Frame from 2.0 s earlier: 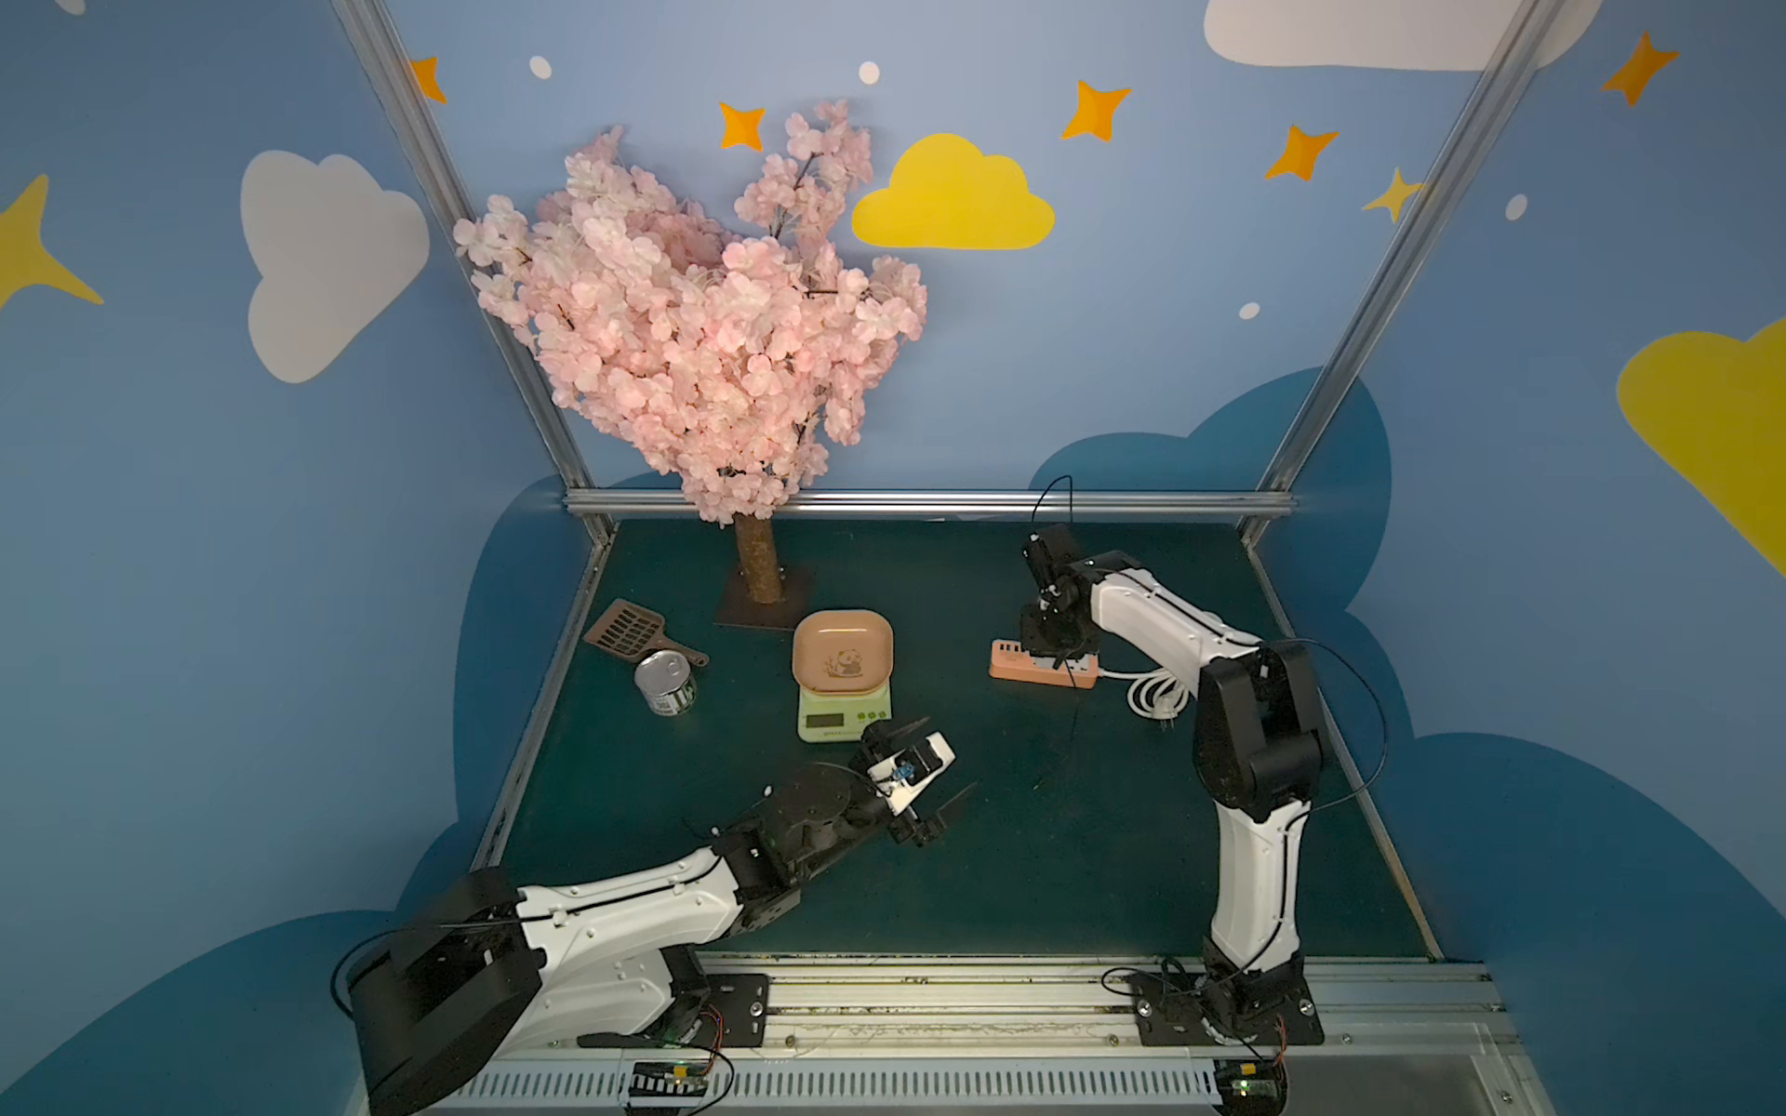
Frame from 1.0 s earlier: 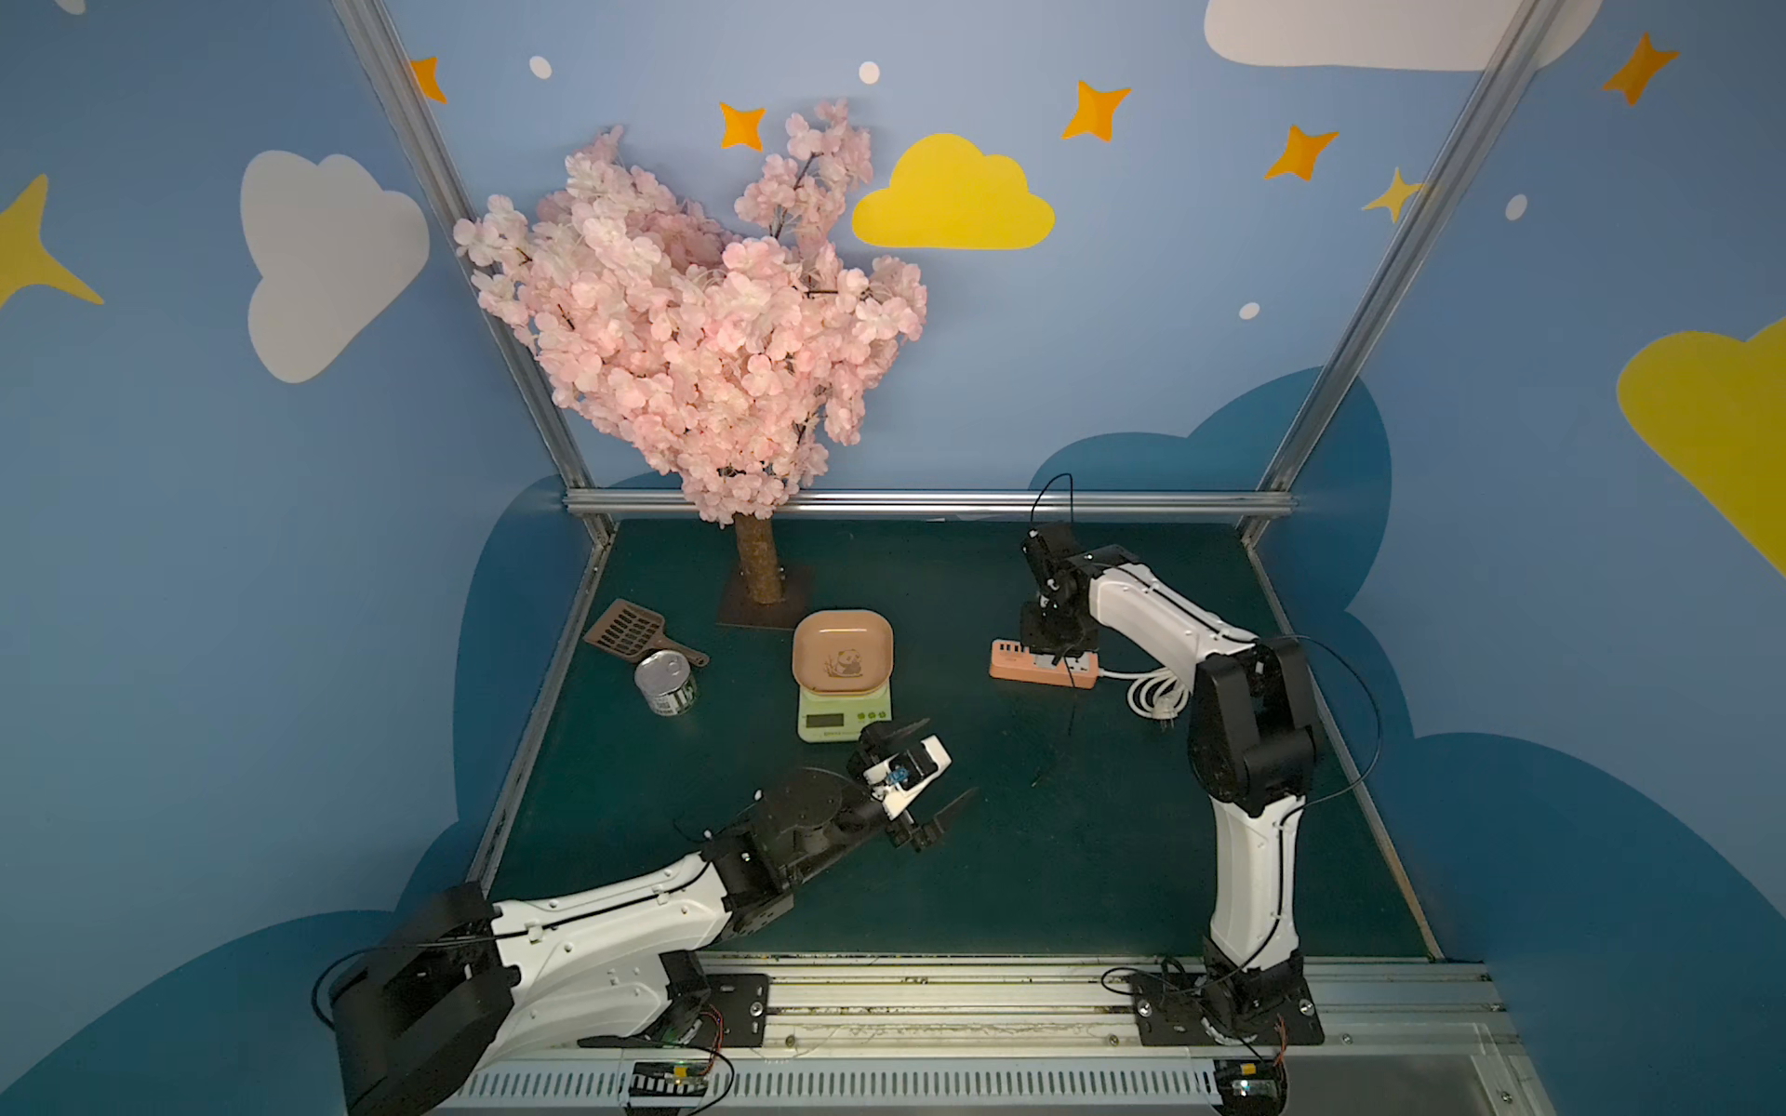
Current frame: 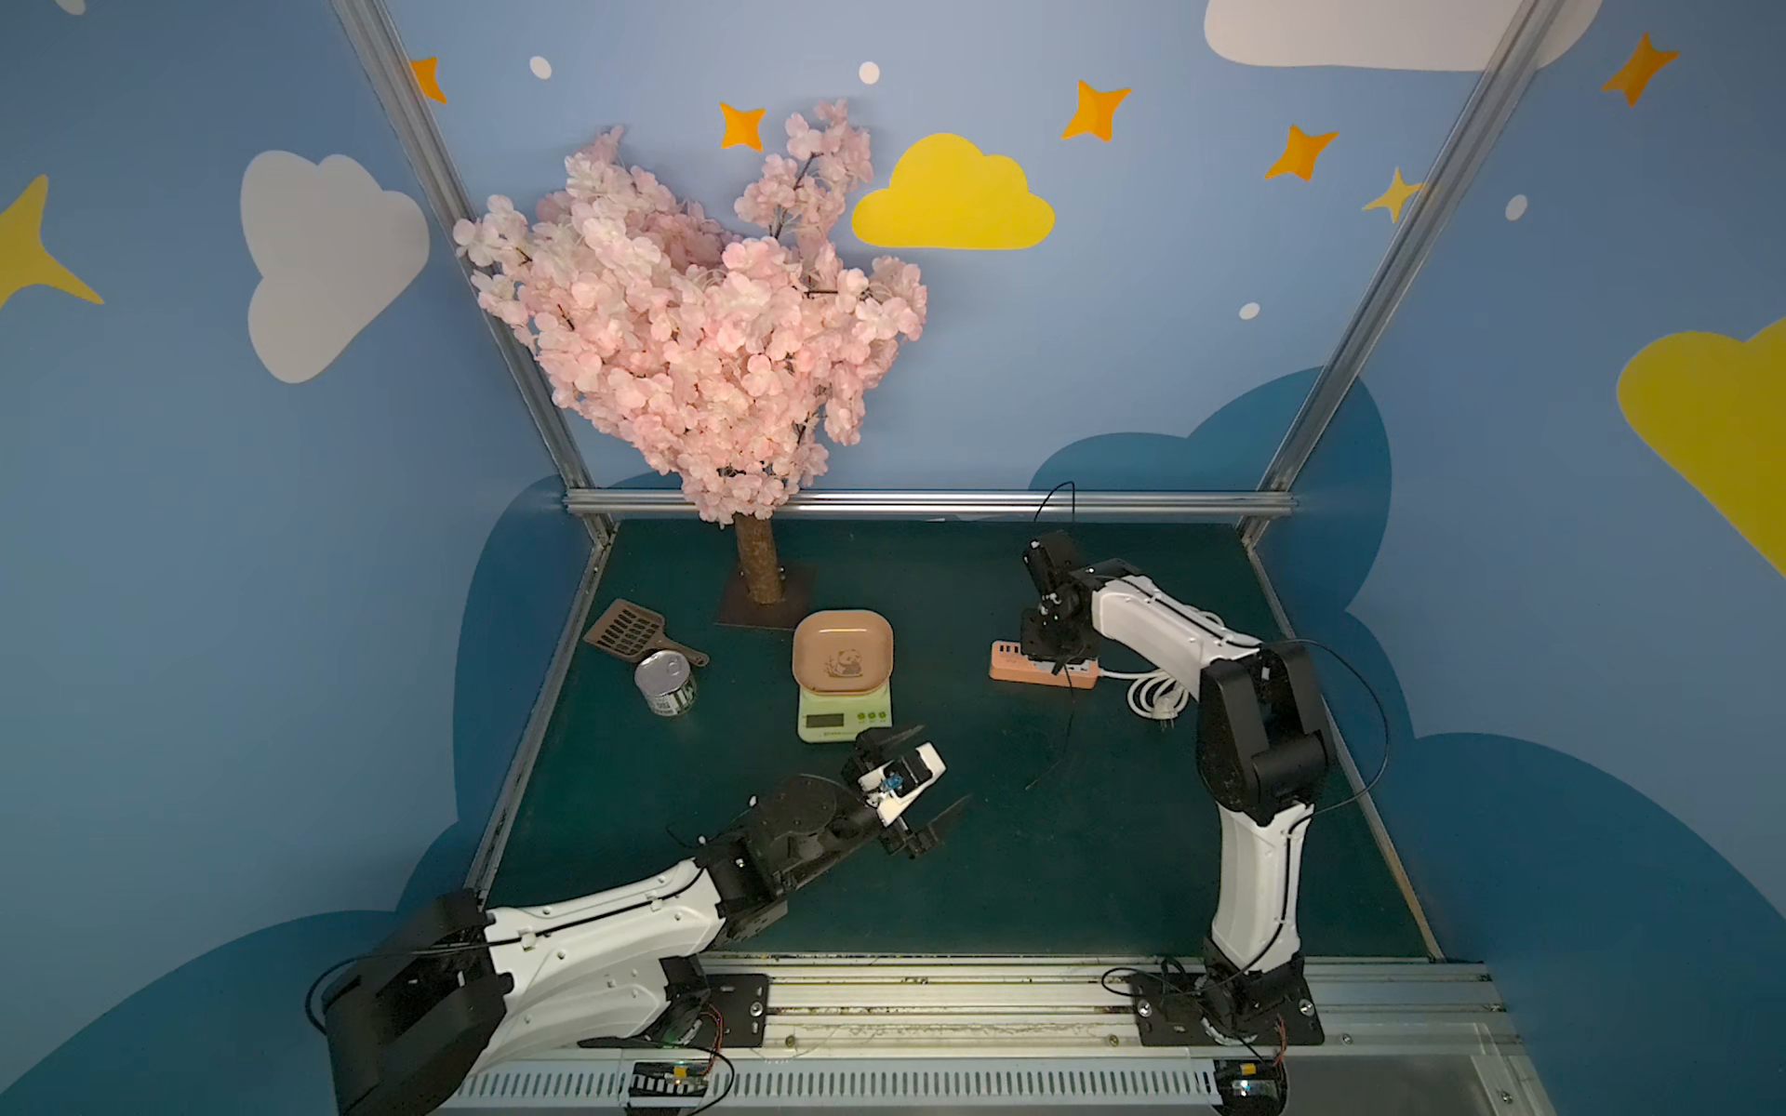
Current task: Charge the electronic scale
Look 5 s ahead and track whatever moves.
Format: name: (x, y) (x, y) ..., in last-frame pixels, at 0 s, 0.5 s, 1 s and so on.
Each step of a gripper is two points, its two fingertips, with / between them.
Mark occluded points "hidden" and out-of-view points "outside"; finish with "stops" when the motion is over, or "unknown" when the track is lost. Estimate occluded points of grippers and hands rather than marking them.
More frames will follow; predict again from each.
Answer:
left gripper: (924, 728)/(974, 798) (924, 728)/(972, 798) (941, 732)/(986, 798) (970, 738)/(1007, 792) (990, 741)/(1016, 785) (1003, 742)/(1020, 776) (1010, 744)/(1023, 767) (1014, 746)/(1024, 763) (1016, 748)/(1024, 761) stops
right gripper: (1032, 656)/(1063, 661) (1047, 671)/(1082, 683) (1041, 733)/(1076, 751) (1035, 752)/(1070, 775) (1031, 742)/(1061, 765) (1030, 735)/(1057, 759) (1032, 734)/(1061, 759) (1032, 734)/(1061, 759) (1035, 734)/(1060, 759) (1033, 731)/(1058, 756) (1054, 710)/(1062, 733)

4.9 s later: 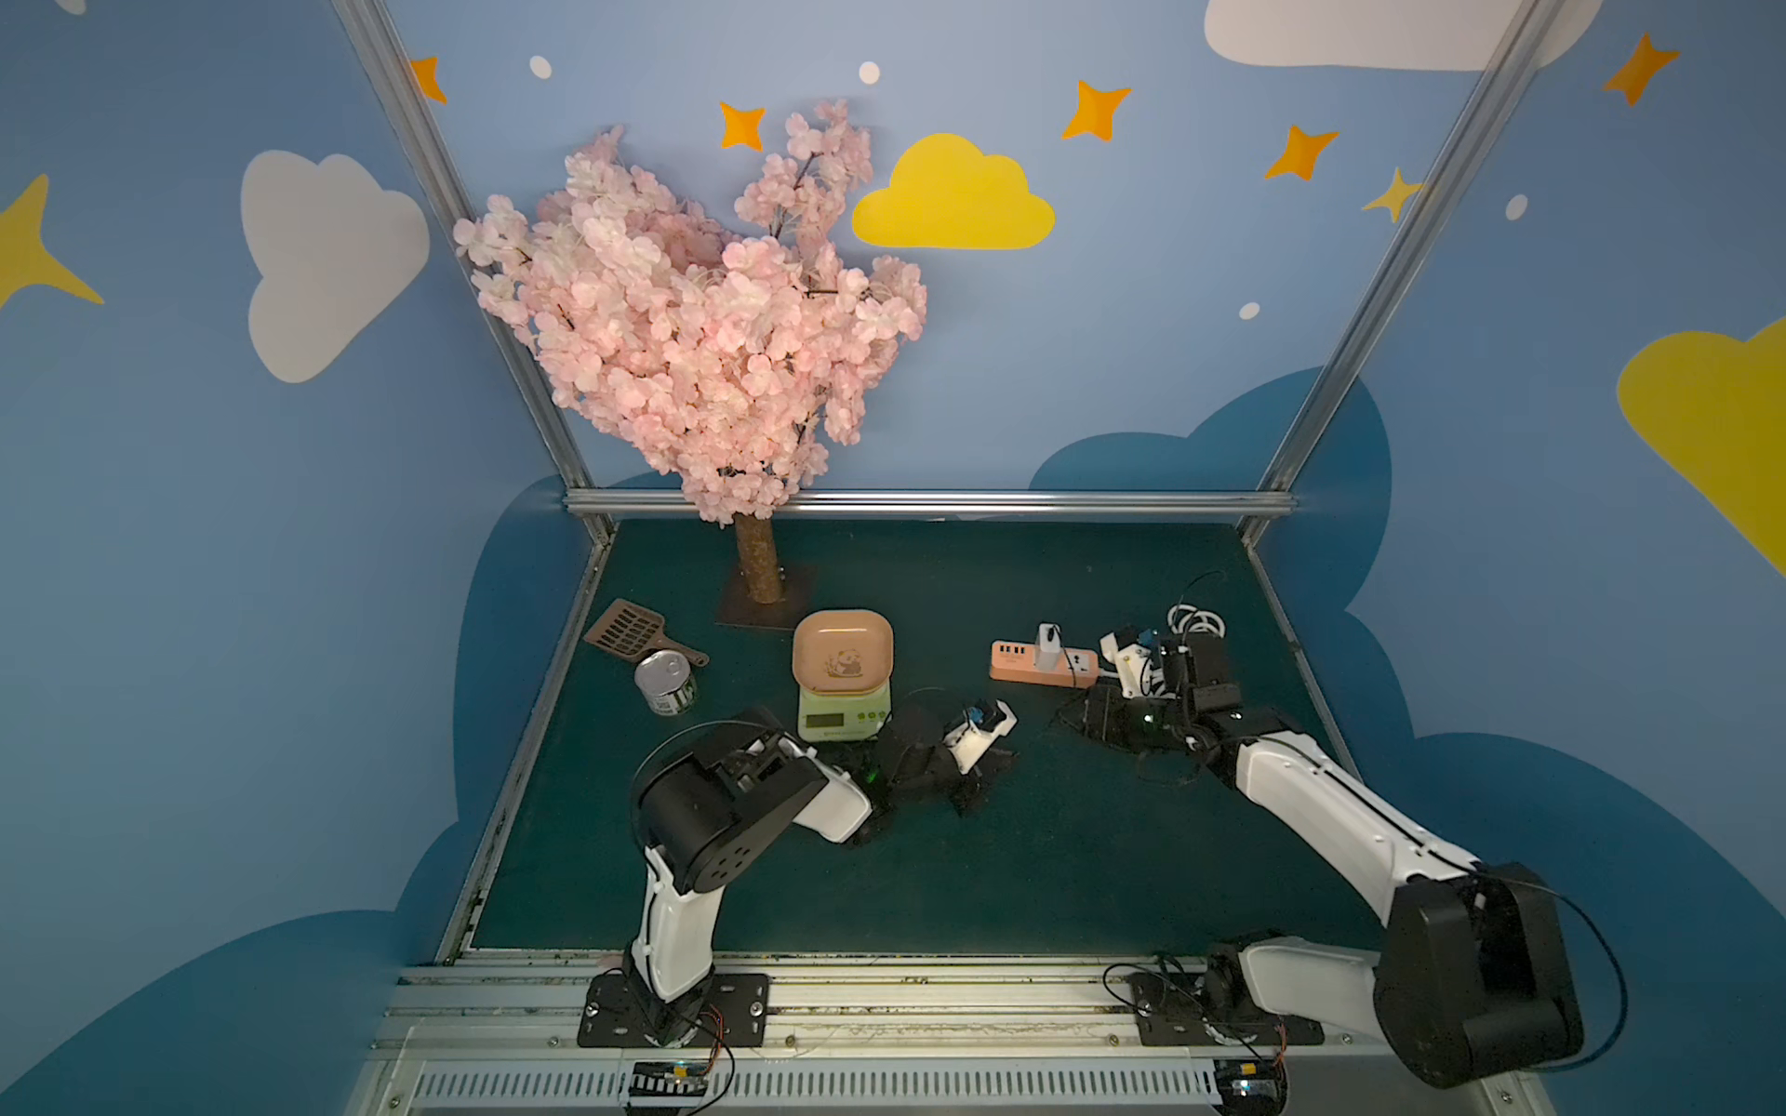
left gripper: (1007, 745)/(1016, 753) (1034, 717)/(1037, 725) (1057, 693)/(1057, 701) (1052, 674)/(1052, 683) (1049, 670)/(1049, 678) (1053, 670)/(1053, 678) stops
right gripper: (1055, 711)/(1063, 734) (1049, 701)/(1055, 724) (1044, 690)/(1049, 714) (1046, 682)/(1053, 702) (1053, 674)/(1059, 694) (1051, 670)/(1056, 692) stops

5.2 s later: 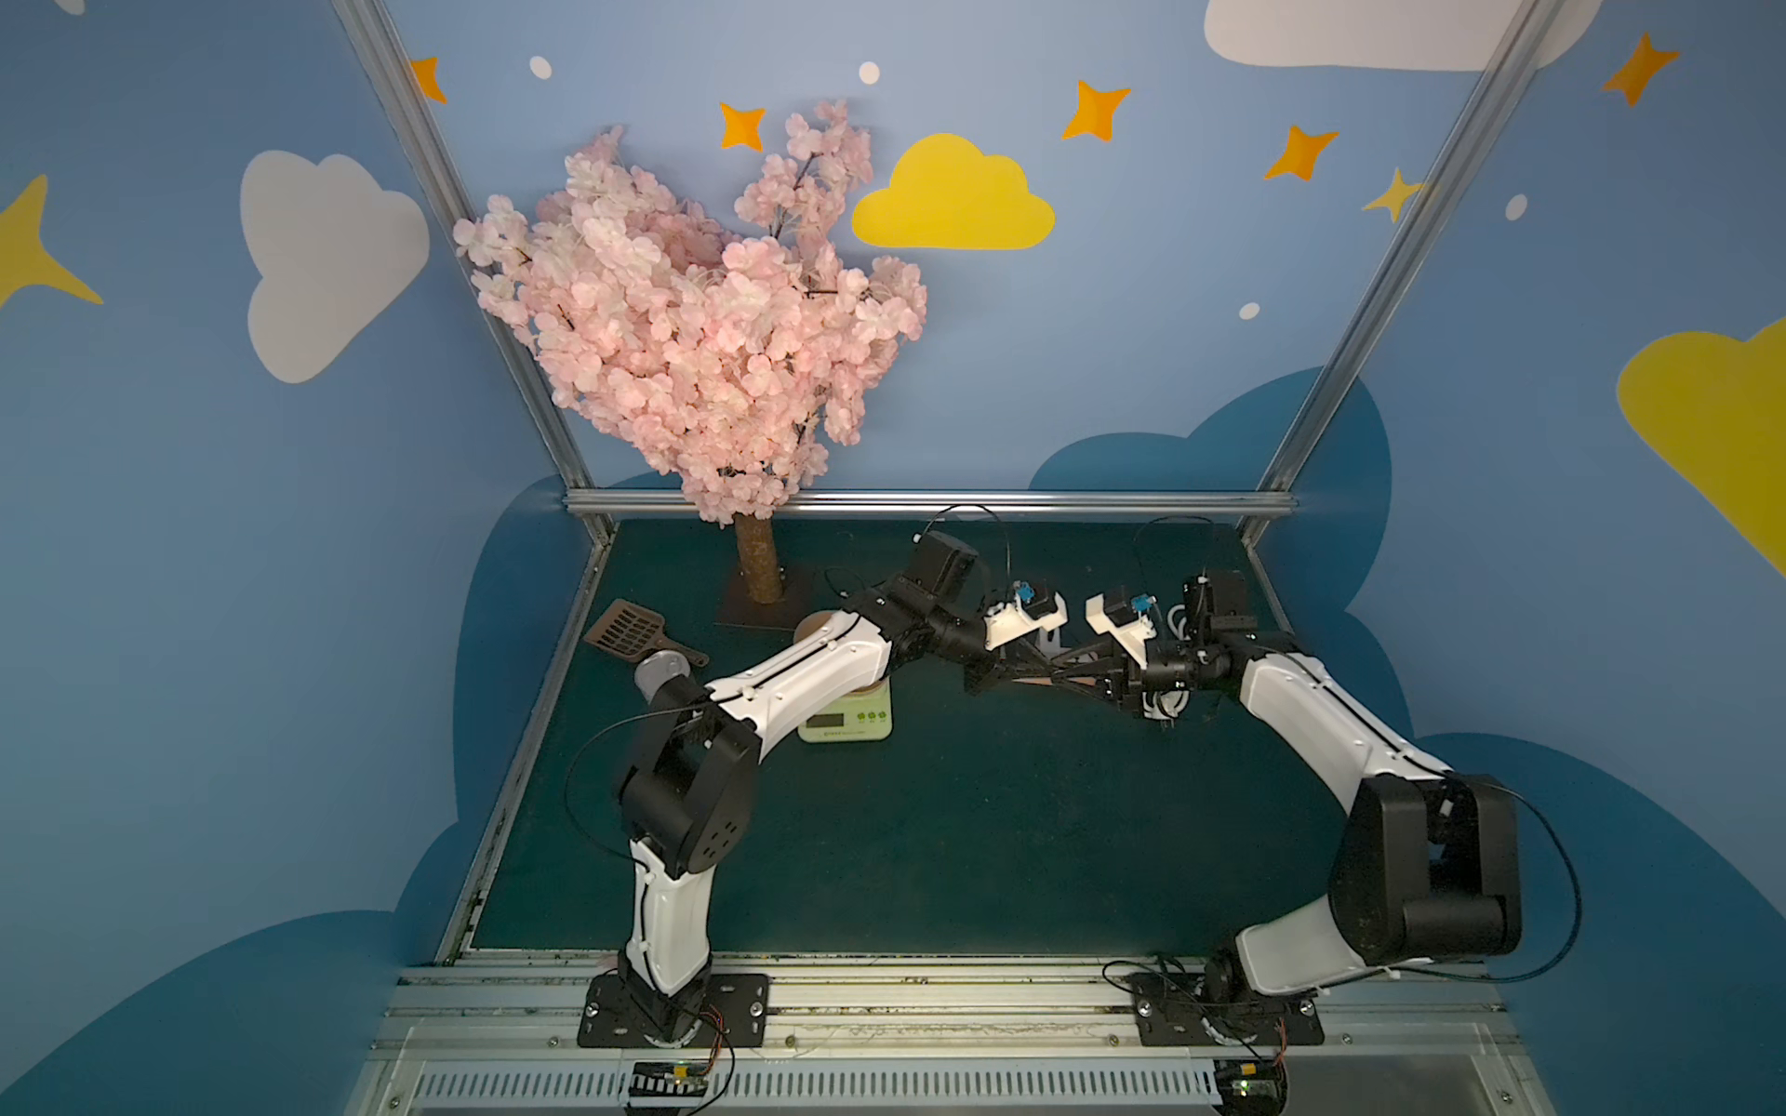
green electronic scale with tan tray: (843, 675) (843, 675) (843, 675) (843, 675) (843, 675) (843, 675) (843, 675) (847, 675) (866, 673) (907, 670) (928, 636)
left gripper: (1063, 664)/(1063, 672) (1066, 661)/(1066, 670) (1066, 659)/(1066, 670) (1063, 651)/(1063, 675) (1029, 636)/(1027, 670) (943, 615)/(938, 651) (839, 628)/(840, 662) (822, 639)/(825, 668) (833, 647)/(834, 664) (868, 650)/(866, 664) (886, 619)/(883, 630)
right gripper: (1046, 667)/(1049, 681) (1052, 664)/(1052, 676) (1052, 664)/(1052, 673) (1052, 664)/(1052, 672) (1049, 662)/(1049, 670) (1041, 656)/(1041, 664) (1013, 651)/(1013, 659) (1003, 654)/(1003, 663) (1004, 658)/(1004, 667) (999, 664)/(999, 672) (994, 672)/(994, 680)

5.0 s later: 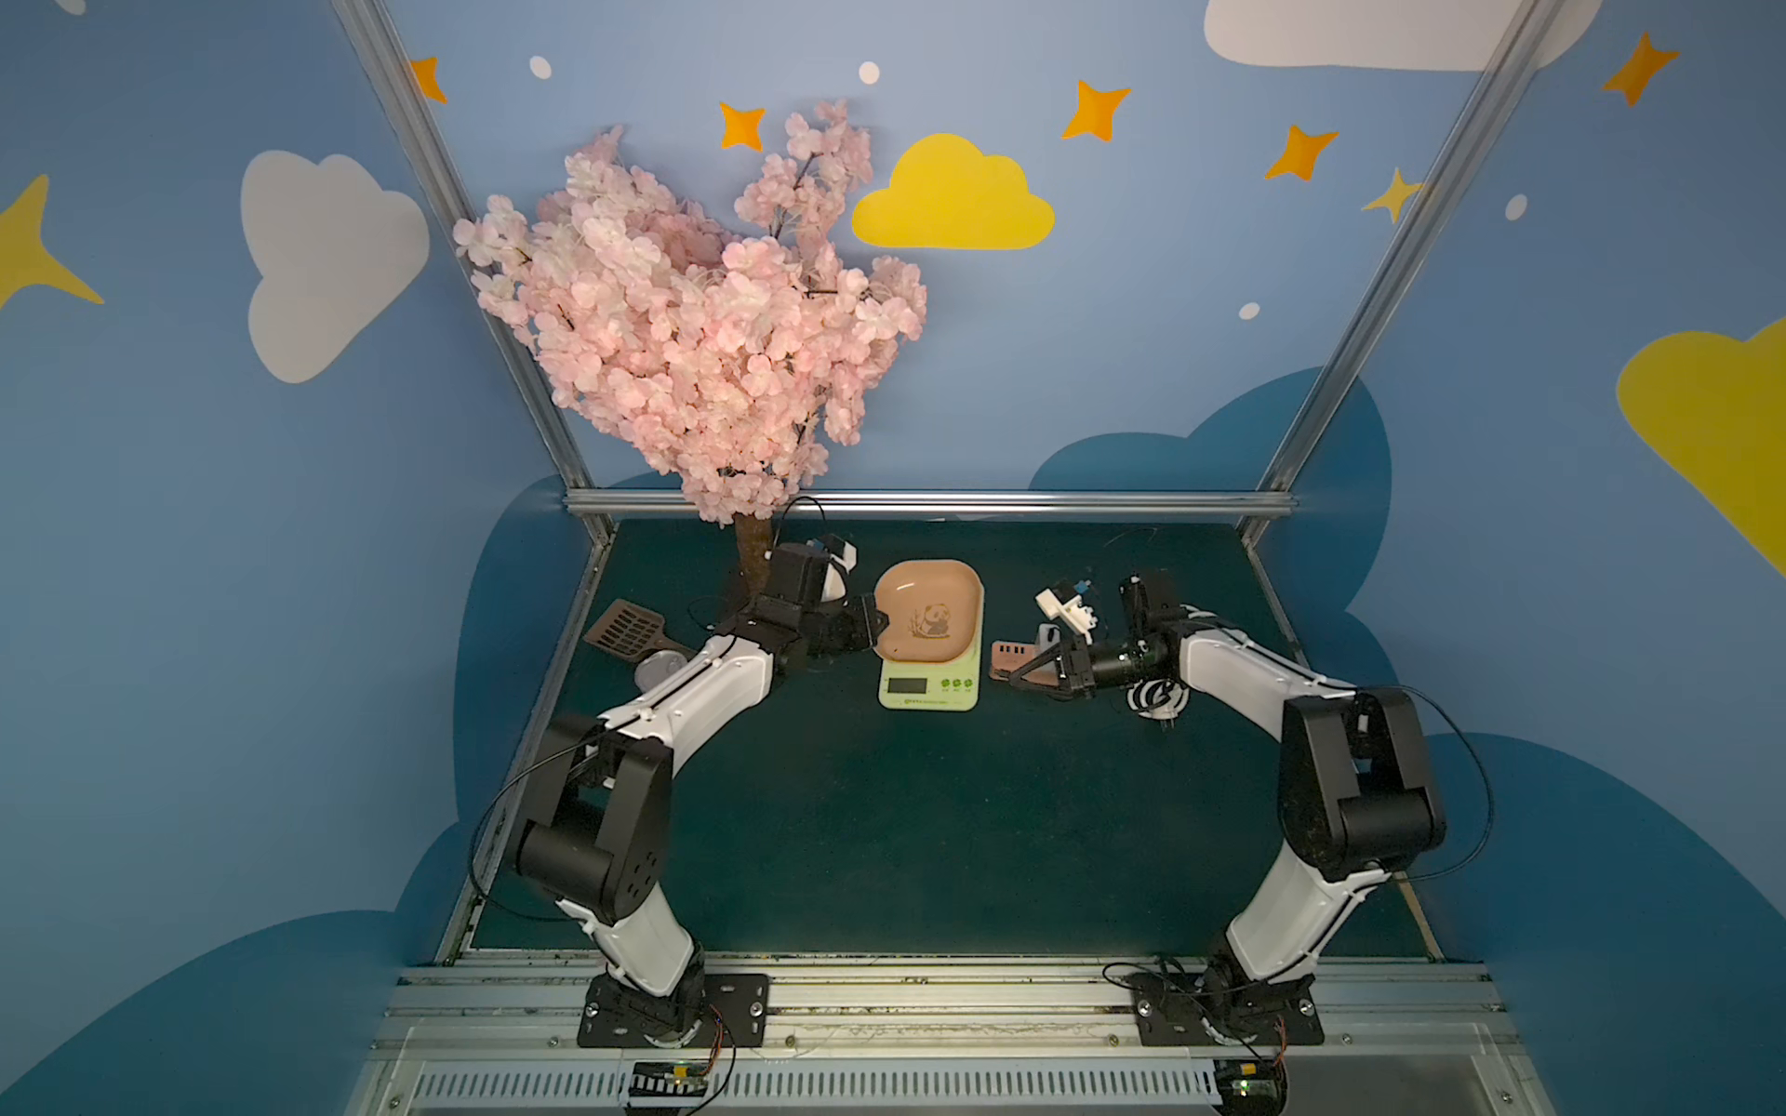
left gripper: (887, 617)/(885, 628) (912, 605)/(909, 616) stops

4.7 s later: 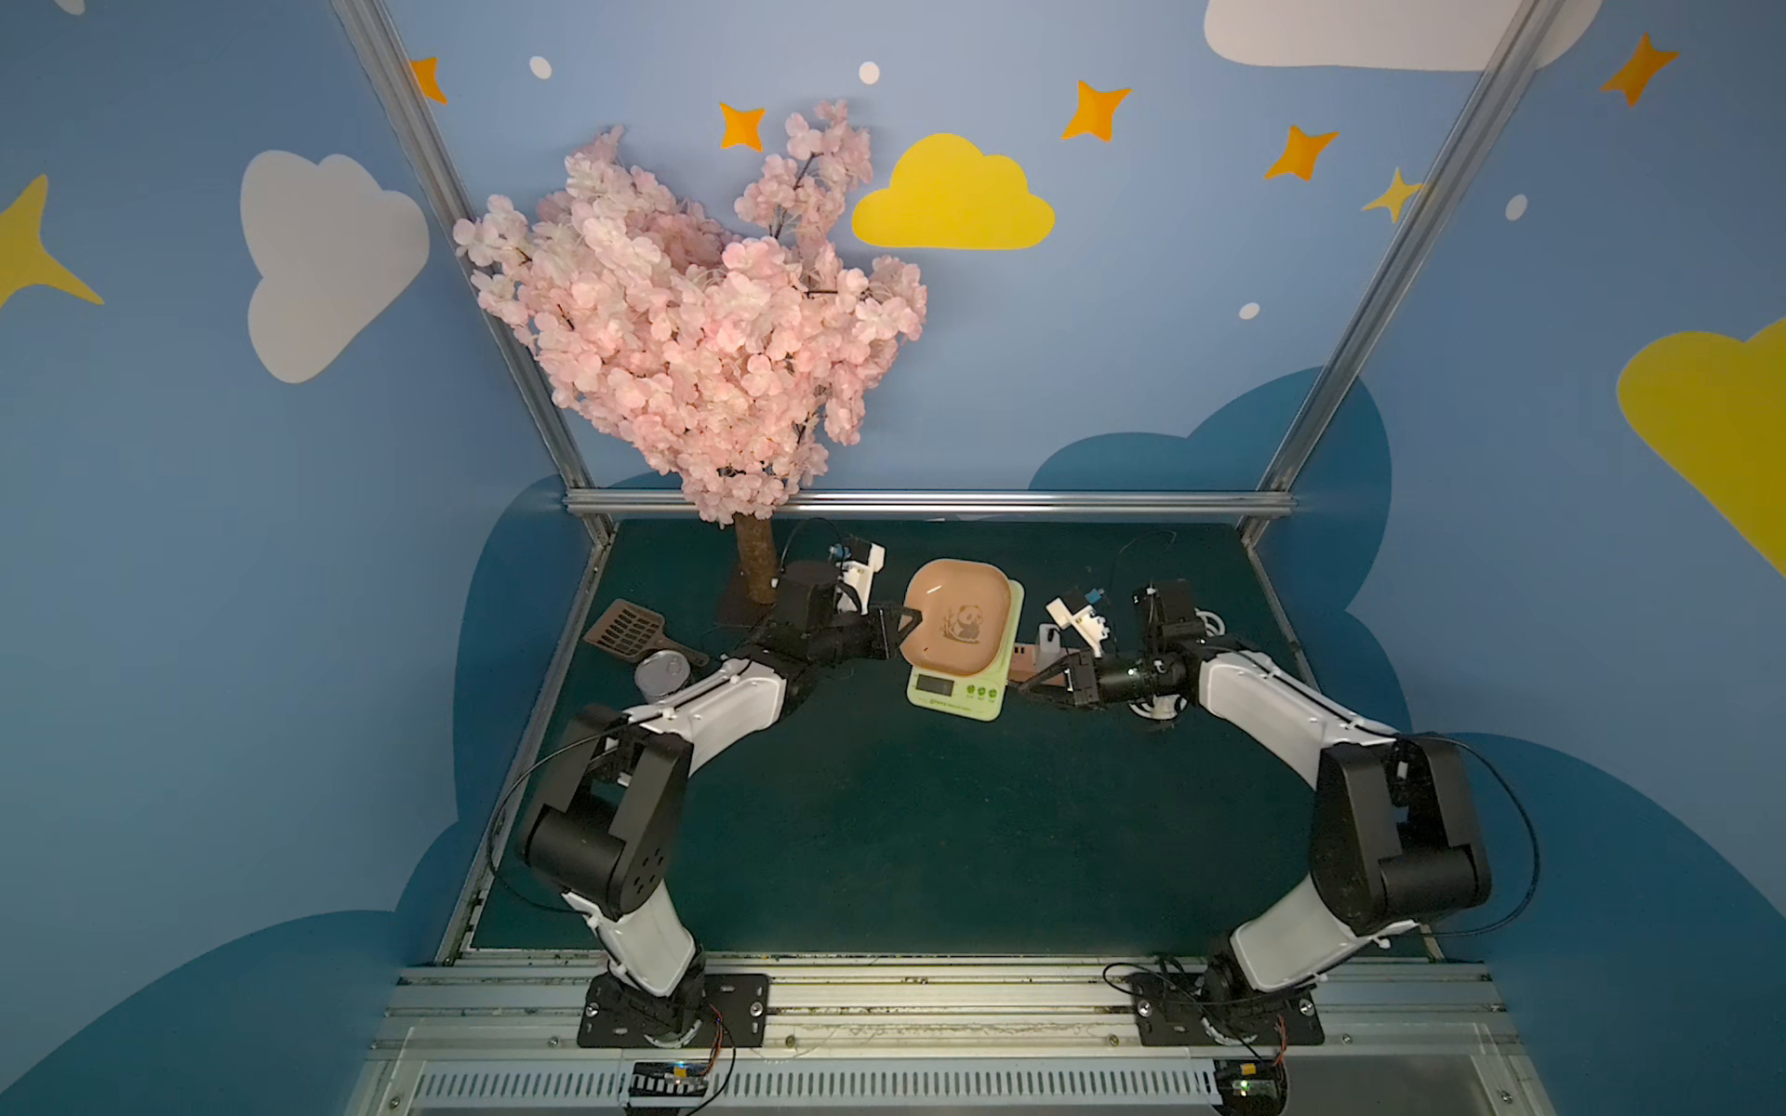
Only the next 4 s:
green electronic scale with tan tray: (963, 639) (963, 639) (964, 646) (963, 652) (950, 669) (938, 688) stops
left gripper: (921, 611)/(918, 622) (921, 611)/(918, 622) (925, 618)/(922, 629) (925, 625)/(922, 636) (914, 646)/(912, 658) (910, 663)/(910, 679) (874, 639)/(876, 681) (728, 682)/(765, 702) (721, 707)/(756, 724)
right gripper: (1010, 681)/(1010, 689) (1010, 681)/(1010, 689) (1014, 683)/(1014, 692) (1021, 685)/(1022, 695) (1049, 671)/(1052, 692) (1091, 646)/(1094, 679) (1127, 658)/(1133, 697) (1133, 679)/(1162, 700) (1131, 690)/(1169, 699)

